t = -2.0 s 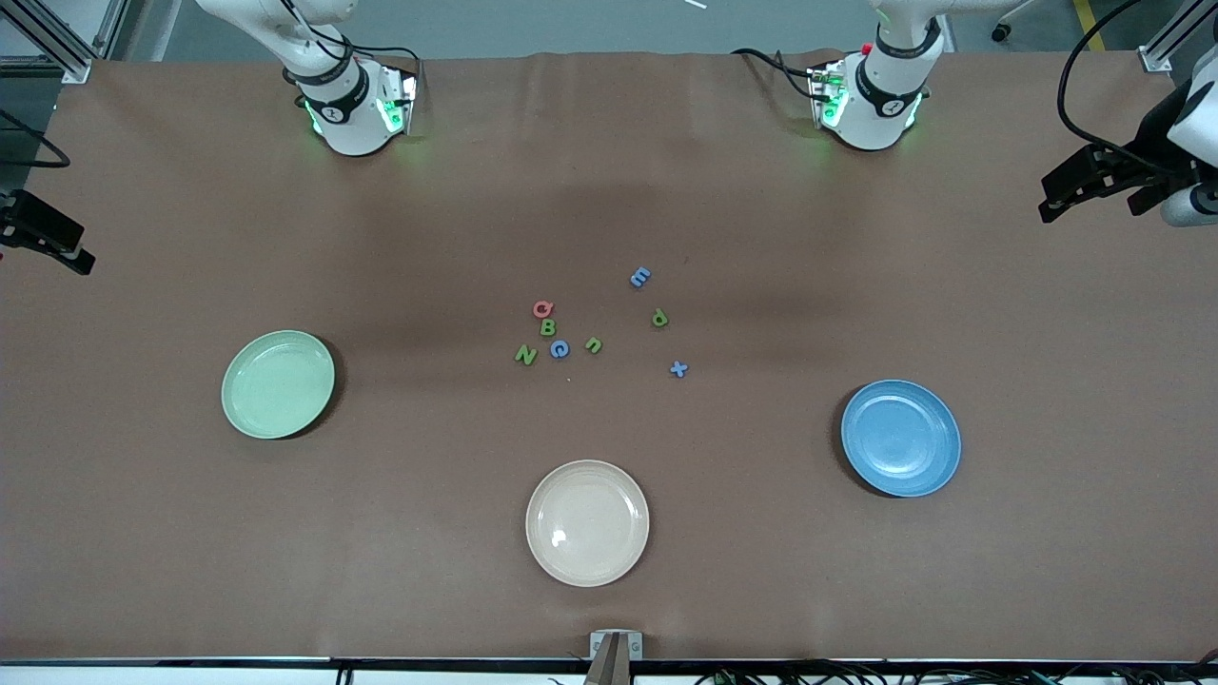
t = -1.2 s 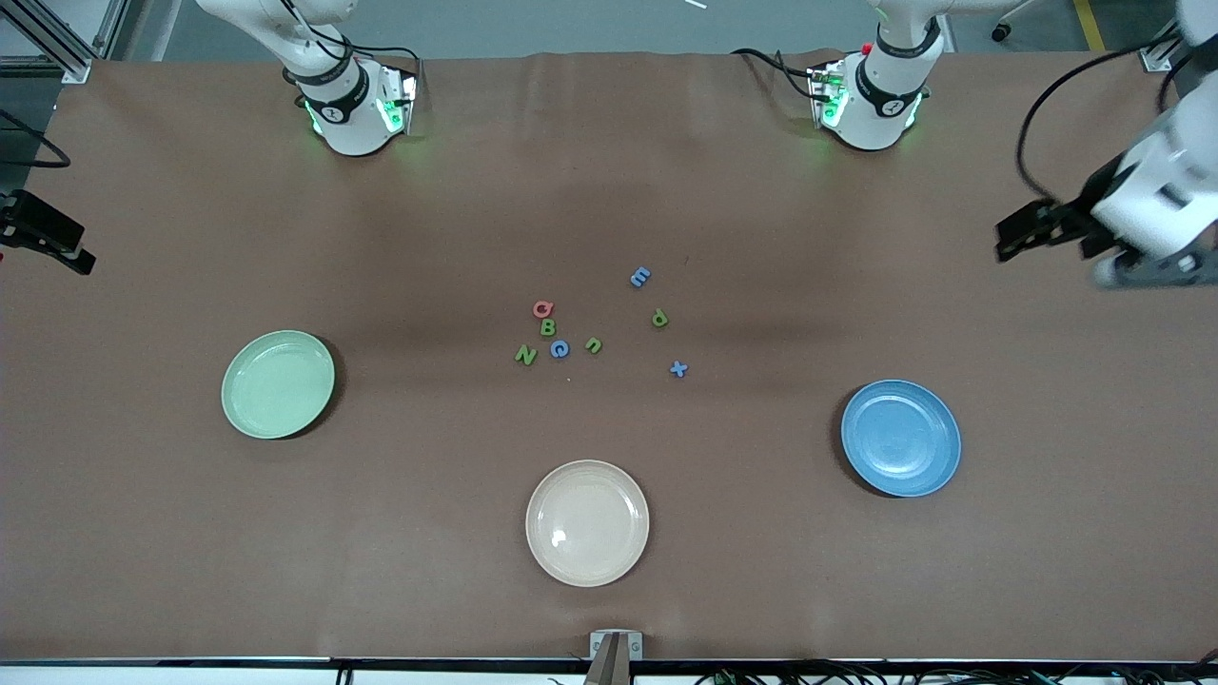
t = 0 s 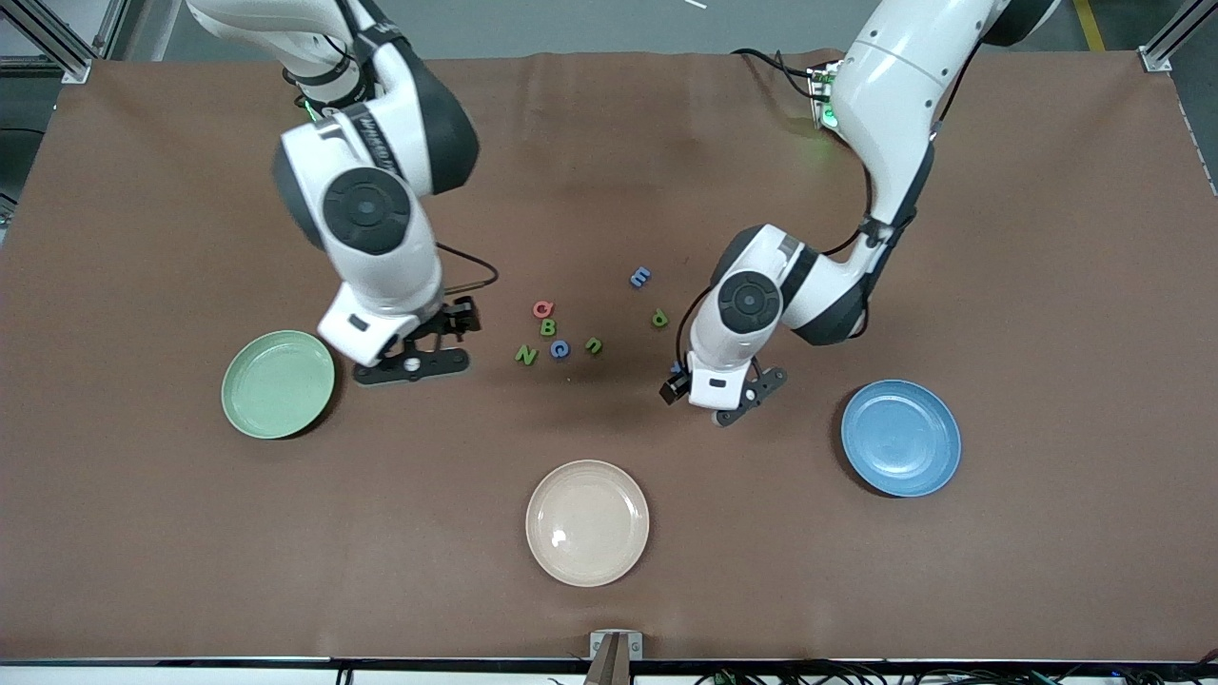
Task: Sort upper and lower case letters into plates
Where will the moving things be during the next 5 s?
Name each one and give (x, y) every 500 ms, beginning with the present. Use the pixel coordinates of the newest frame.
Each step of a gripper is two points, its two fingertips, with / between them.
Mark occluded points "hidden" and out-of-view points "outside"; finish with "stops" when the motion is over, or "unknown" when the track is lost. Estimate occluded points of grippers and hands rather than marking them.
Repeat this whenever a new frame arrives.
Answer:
blue letter x: (678, 369) hidden hidden hidden hidden (896, 424) stops
robot's left gripper: (678, 394)/(717, 365) (667, 386)/(691, 357) (666, 381)/(683, 355) (687, 391)/(694, 380) (821, 440)/(829, 429) (901, 429)/(910, 416) (843, 421)/(877, 384) (709, 373)/(744, 345) (651, 338)/(685, 314) (650, 323)/(678, 303) (653, 320)/(675, 305)
robot's right gripper: (391, 344)/(457, 334) (475, 350)/(532, 347) (513, 340)/(563, 340) (532, 345)/(567, 345) (534, 348)/(568, 348) (539, 349)/(573, 349) (542, 348)/(574, 347) (549, 349)/(570, 348) (554, 348)/(571, 347) (511, 331)/(531, 330) (397, 339)/(418, 336)

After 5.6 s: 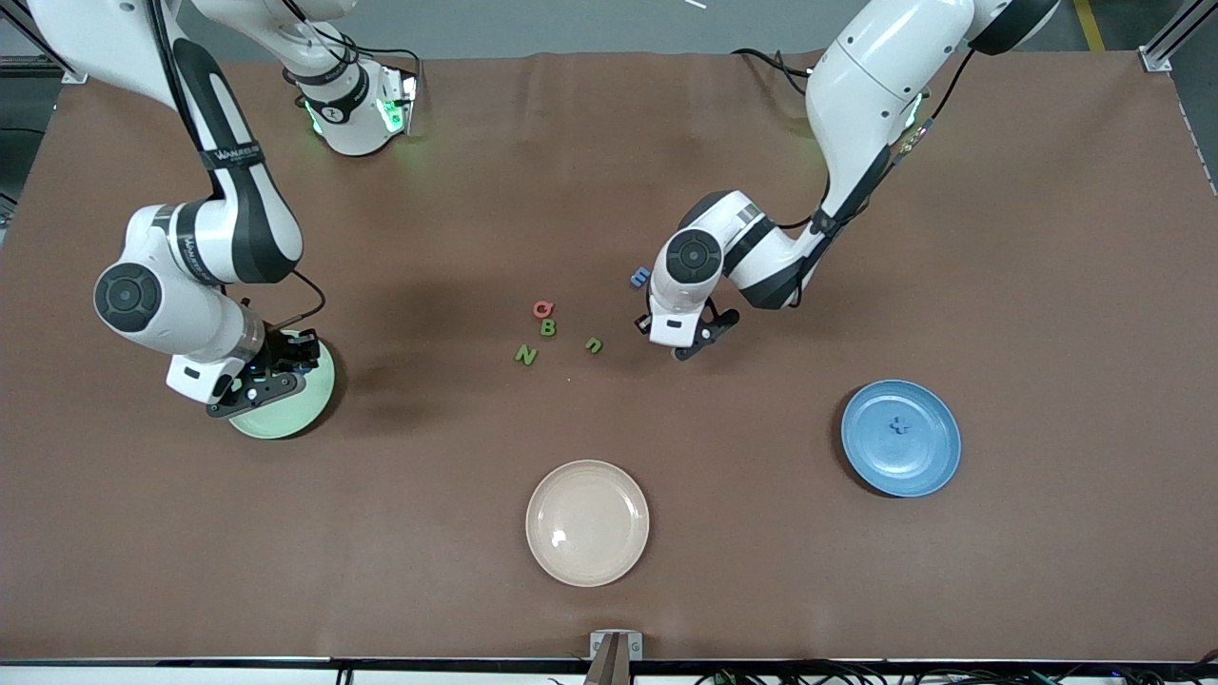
robot's left gripper: (661, 320)/(672, 312) (710, 359)/(721, 350) (851, 413)/(863, 404) (886, 424)/(906, 409) (803, 392)/(844, 362) (685, 328)/(721, 297) (632, 291)/(663, 259) (627, 285)/(652, 255) (633, 286)/(647, 269) (663, 314)/(674, 298) (796, 401)/(809, 384)
robot's right gripper: (295, 369)/(314, 362) (296, 375)/(313, 367) (289, 385)/(305, 376) (266, 389)/(307, 368) (301, 350)/(351, 337) (422, 335)/(471, 342) (499, 342)/(540, 355) (507, 346)/(543, 359) (512, 351)/(537, 361) (518, 354)/(534, 359) (432, 346)/(450, 349)

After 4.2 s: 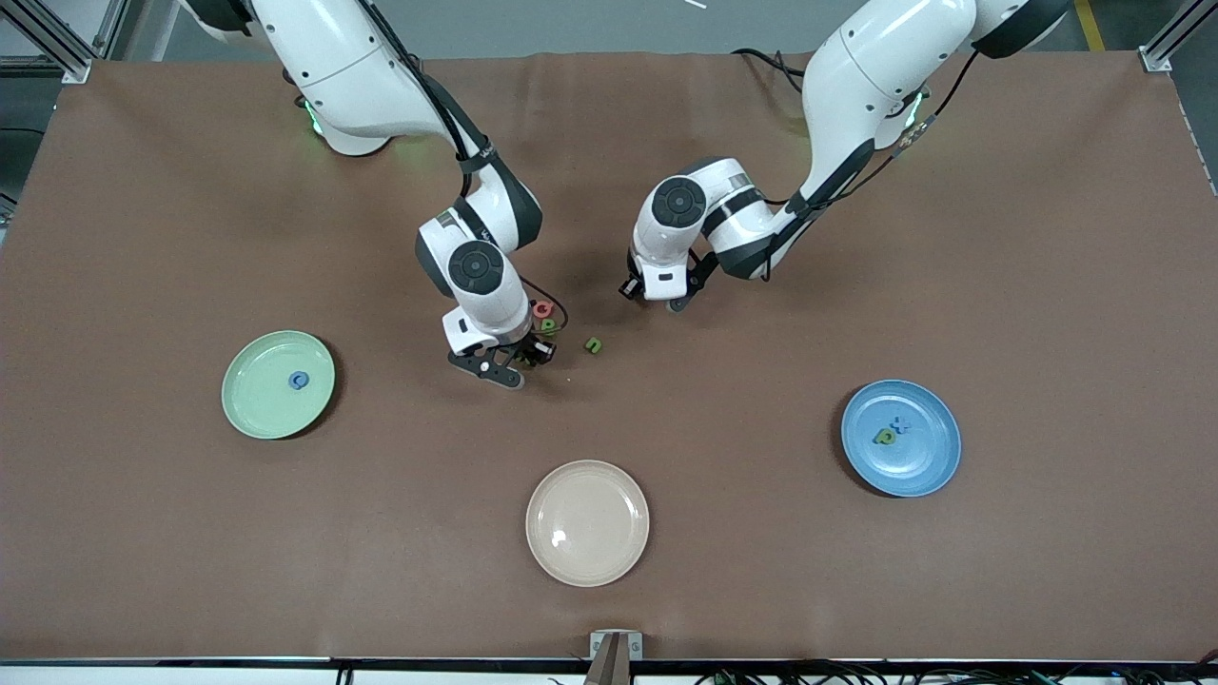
robot's left gripper: (636, 289)/(648, 274) (710, 350)/(721, 333) (855, 422)/(869, 405) (894, 434)/(916, 411) (784, 417)/(823, 384) (647, 372)/(683, 344) (602, 363)/(631, 340) (590, 357)/(611, 339) (594, 355)/(604, 345) (696, 417)/(706, 406) (851, 451)/(863, 440)
robot's right gripper: (518, 353)/(534, 359) (506, 350)/(522, 355) (352, 357)/(372, 357) (266, 374)/(285, 370) (294, 372)/(310, 368) (295, 370)/(311, 365) (277, 371)/(323, 358) (357, 339)/(409, 338) (448, 316)/(498, 318) (492, 317)/(538, 318) (521, 319)/(565, 320)

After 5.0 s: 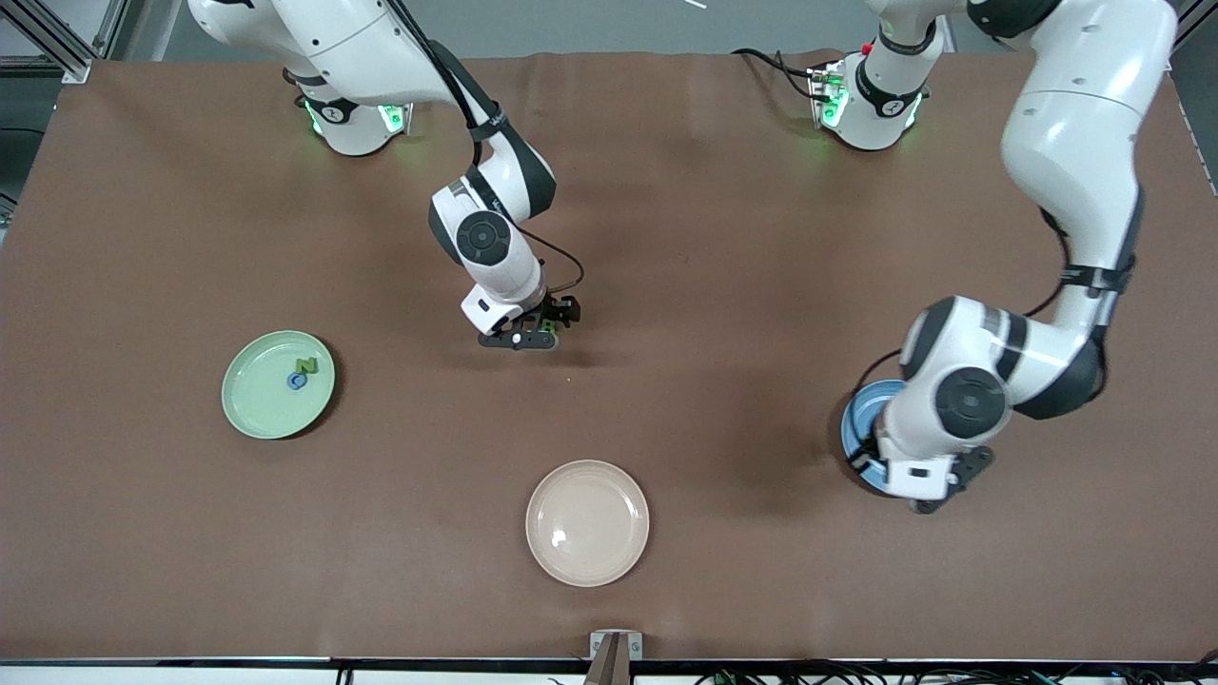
green letter B: (548, 327) hidden hidden hidden hidden hidden hidden (279, 362) (280, 362) (280, 362) hidden
robot's left gripper: (863, 451)/(875, 441) (934, 447)/(954, 431) (973, 462)/(1020, 426) (1034, 404)/(1107, 379) (1065, 301)/(1153, 289) (1064, 245)/(1145, 238) (1062, 237)/(1144, 230) (1062, 236)/(1144, 229) (1051, 234)/(1137, 227) (1063, 223)/(1148, 216) (1052, 223)/(1137, 217)
robot's right gripper: (523, 320)/(566, 320) (528, 324)/(564, 325) (538, 326)/(554, 327) (535, 329)/(549, 329) (418, 331)/(434, 330) (287, 360)/(303, 356) (258, 375)/(273, 370) (270, 367)/(284, 363) (264, 364)/(279, 360) (263, 366)/(291, 357) (272, 347)/(322, 337)

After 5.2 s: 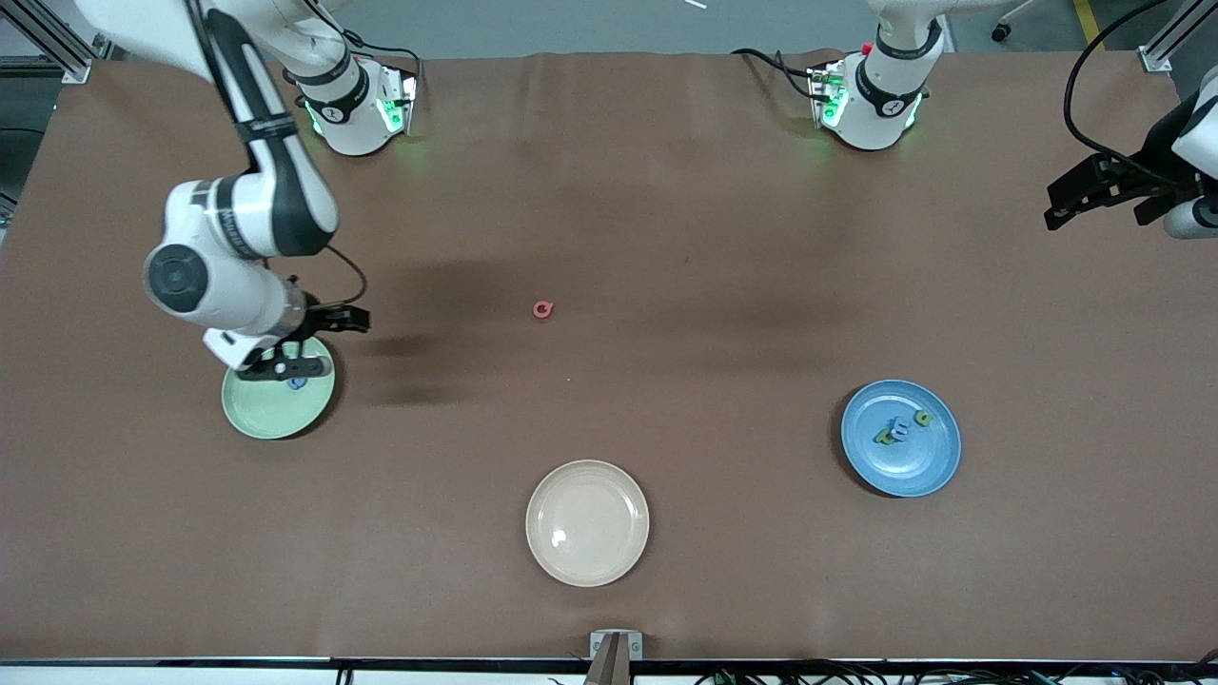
pink letter Q: (542, 308) (542, 308) (542, 308) hidden hidden hidden (430, 337) hidden hidden hidden (268, 403)
robot's right gripper: (310, 331)/(362, 326) (445, 296)/(496, 303) (515, 302)/(561, 310) (528, 307)/(557, 312) (536, 309)/(553, 312) (500, 318)/(519, 321) (366, 353)/(386, 352) (293, 381)/(313, 377) (258, 406)/(277, 399) stops

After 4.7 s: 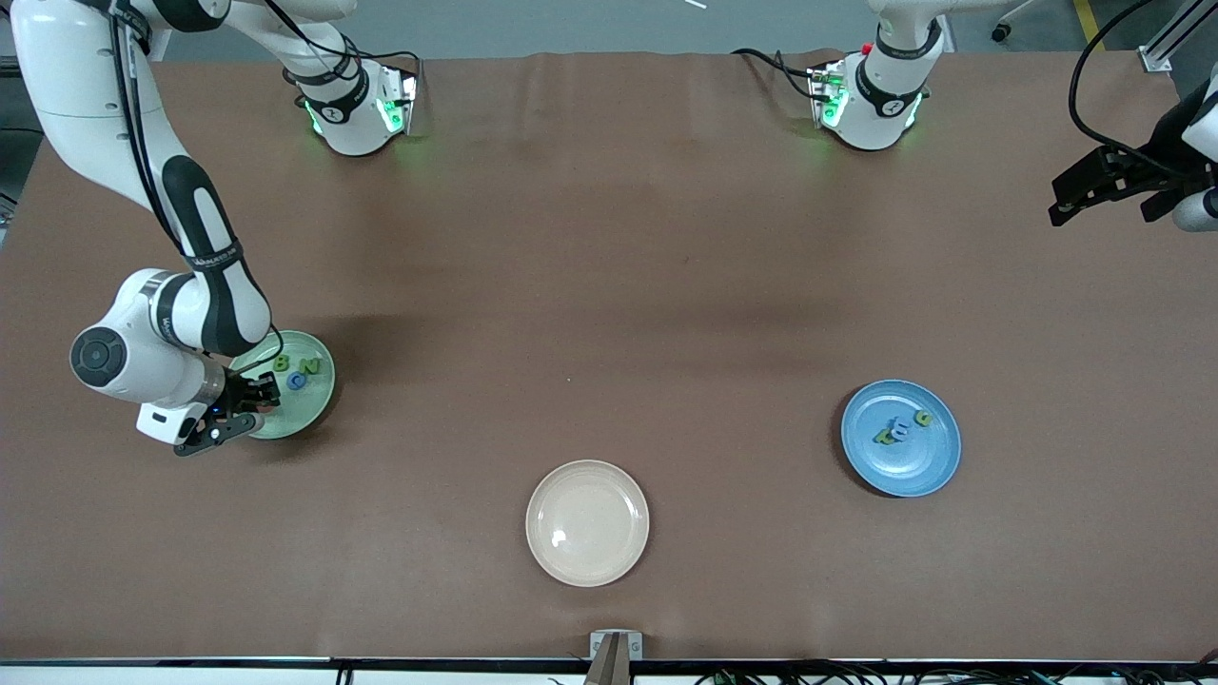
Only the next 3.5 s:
robot's right gripper: (255, 408)/(274, 400) (237, 400)/(282, 386) (218, 362)/(271, 354) (184, 306)/(244, 303) (68, 251)/(147, 248) (34, 247)/(117, 245) stops

